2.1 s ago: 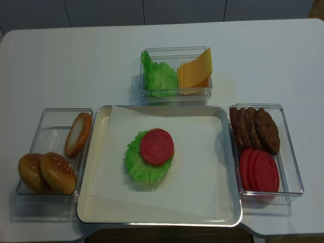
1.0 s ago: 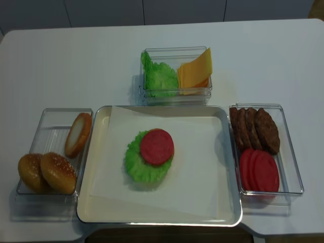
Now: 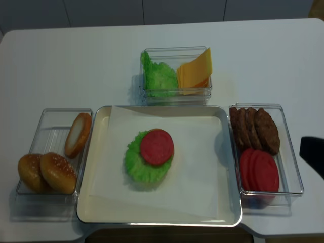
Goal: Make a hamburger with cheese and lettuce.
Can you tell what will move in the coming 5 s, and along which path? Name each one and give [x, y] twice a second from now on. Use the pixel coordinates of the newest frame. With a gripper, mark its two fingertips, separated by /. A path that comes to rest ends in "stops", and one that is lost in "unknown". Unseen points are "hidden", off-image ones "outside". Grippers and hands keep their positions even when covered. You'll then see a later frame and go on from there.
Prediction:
black robot gripper: outside outside outside [236, 129]/[259, 128] [224, 116]/[248, 116] [220, 117]/[242, 117] [219, 120]/[241, 120] [217, 123]/[239, 122] [217, 123]/[239, 122] [218, 123]/[240, 122] [227, 120]/[242, 119]

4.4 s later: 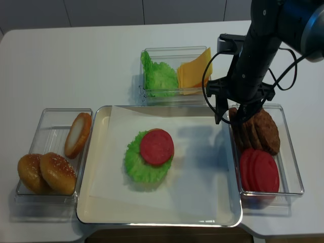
brown meat patty: [236, 129] [239, 126] [241, 124] [244, 122] [245, 121] [244, 113] [244, 102] [238, 94] [215, 100] [206, 99] [195, 101]
clear bin of patties and tomato slices: [265, 153] [267, 151] [270, 149] [272, 147] [273, 145] [272, 142] stops
black robot gripper: [217, 123]/[239, 122] [226, 120]/[241, 119] [234, 117]/[243, 117] [241, 114]/[245, 114] [242, 114]/[246, 114] [242, 106]/[246, 106] [242, 96]/[246, 96] [239, 87]/[243, 88] [219, 91]/[223, 93] [209, 90]/[214, 92] [196, 94]/[201, 95]

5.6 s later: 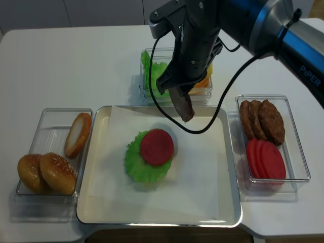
brown meat patty: [180, 100] [171, 117] [167, 117] [167, 113] [166, 113] [166, 115] [170, 124] [171, 118] [165, 122] [162, 128] [158, 134]
black robot gripper: [178, 96]/[183, 94] [168, 113]/[172, 110] [163, 114]/[167, 111] [162, 111]/[167, 108] [161, 112]/[166, 109] [161, 115]/[166, 112] [165, 123]/[169, 120] [166, 119]/[170, 116] [160, 123]/[164, 120] [157, 130]/[161, 127] [153, 136]/[158, 133]

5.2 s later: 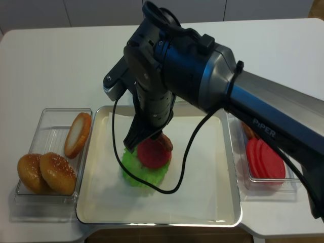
brown meat patty: [157, 136] [156, 139] [155, 145] [153, 151] [151, 156] stops
black robot gripper: [152, 138]/[157, 135] [150, 141]/[155, 138] [147, 146]/[157, 137] [144, 150]/[159, 136] [144, 148]/[162, 130] [152, 125]/[171, 110] [188, 75]/[210, 66] [215, 55]/[238, 48] [231, 45]/[255, 39] [239, 39]/[264, 33] outside

